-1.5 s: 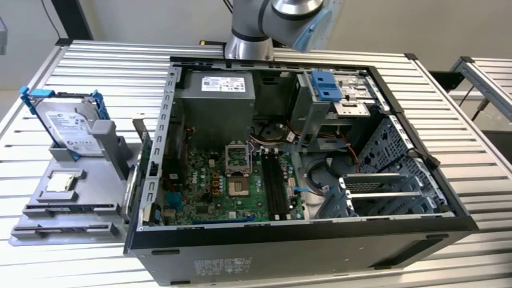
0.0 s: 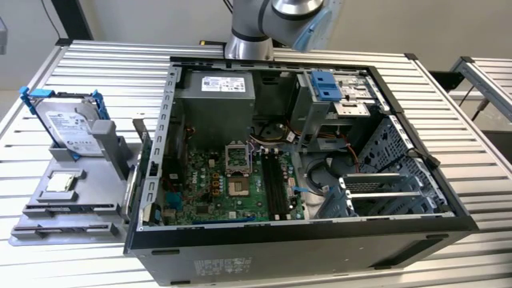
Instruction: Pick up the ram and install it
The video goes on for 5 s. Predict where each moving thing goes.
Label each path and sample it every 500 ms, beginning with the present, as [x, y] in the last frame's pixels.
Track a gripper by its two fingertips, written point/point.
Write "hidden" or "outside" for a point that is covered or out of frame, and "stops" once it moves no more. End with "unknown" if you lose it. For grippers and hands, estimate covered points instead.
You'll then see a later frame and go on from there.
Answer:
black robot gripper: outside outside outside [3, 155]/[0, 185] [7, 160]/[0, 190] [12, 165]/[0, 194] [17, 169]/[3, 197] [22, 172]/[8, 201] [28, 176]/[14, 205] [33, 180]/[19, 209] [35, 184]/[22, 212]

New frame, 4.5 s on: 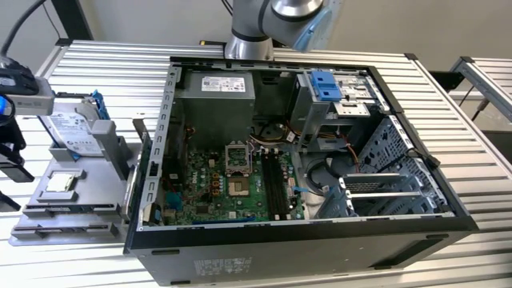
black robot gripper: [33, 180]/[19, 209] [35, 184]/[22, 212] [39, 188]/[26, 216] [42, 193]/[30, 220] [46, 196]/[35, 224] [49, 200]/[39, 227] [52, 203]/[41, 229] [54, 205]/[44, 232] [57, 208]/[47, 234] [60, 211]/[51, 237] [63, 213]/[53, 240]

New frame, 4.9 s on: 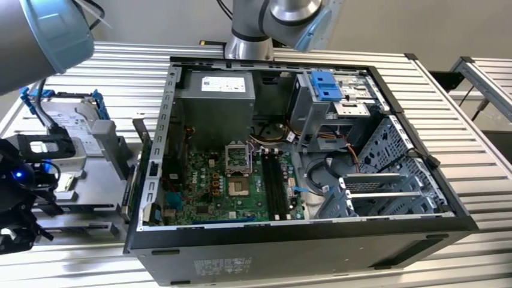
RAM stick: [63, 230] [63, 230] [63, 230] [63, 230] [63, 230] [63, 230] [63, 230] [59, 227] [56, 224] [53, 221] [49, 217]
black robot gripper: [62, 213]/[53, 239] [65, 215]/[55, 241] [66, 216]/[56, 242] [66, 218]/[57, 241] [65, 222]/[60, 236] [64, 225]/[61, 233] [62, 227]/[61, 231] [59, 224]/[58, 228] [56, 221]/[54, 225] [52, 218]/[51, 222] [49, 215]/[47, 219]

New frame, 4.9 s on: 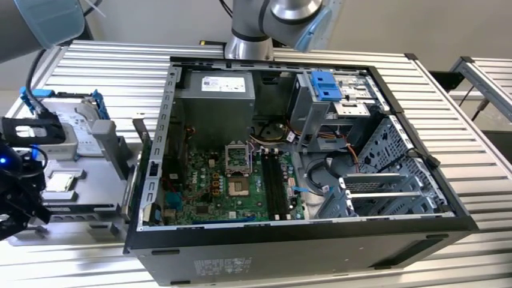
RAM stick: [50, 218] [45, 213] [40, 207] [33, 199] [25, 191] [18, 182] [10, 174] [3, 166] stops
black robot gripper: [50, 216]/[48, 220] [44, 212]/[43, 216] [38, 206]/[36, 210] [30, 198]/[27, 202] outside outside outside outside outside outside outside

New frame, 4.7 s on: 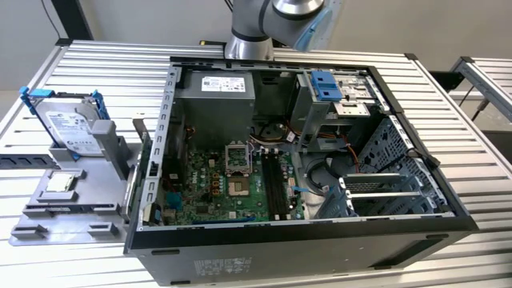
RAM stick: [1, 162] [3, 162] [3, 161] [2, 156] [1, 153] [15, 152] [33, 152] [55, 151] [76, 151] [96, 150] [117, 150]
black robot gripper: outside outside outside outside outside outside [23, 149]/[19, 153] [46, 148]/[41, 153] [68, 148]/[63, 152] [90, 147]/[86, 152] [108, 147]/[104, 151]

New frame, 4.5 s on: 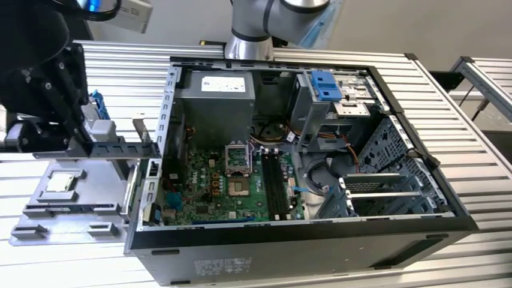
RAM stick: [96, 150] [117, 150] [137, 149] [158, 148] [178, 147] [199, 147] [220, 146] [240, 145] [258, 145] [271, 144] [275, 139]
black robot gripper: [90, 147]/[86, 152] [108, 147]/[104, 151] [126, 146]/[122, 151] [144, 145]/[140, 150] [162, 145]/[158, 150] [184, 144]/[182, 149] [210, 143]/[208, 148] [237, 142]/[236, 147] [261, 142]/[261, 146] [277, 141]/[278, 146] [282, 135]/[283, 140]

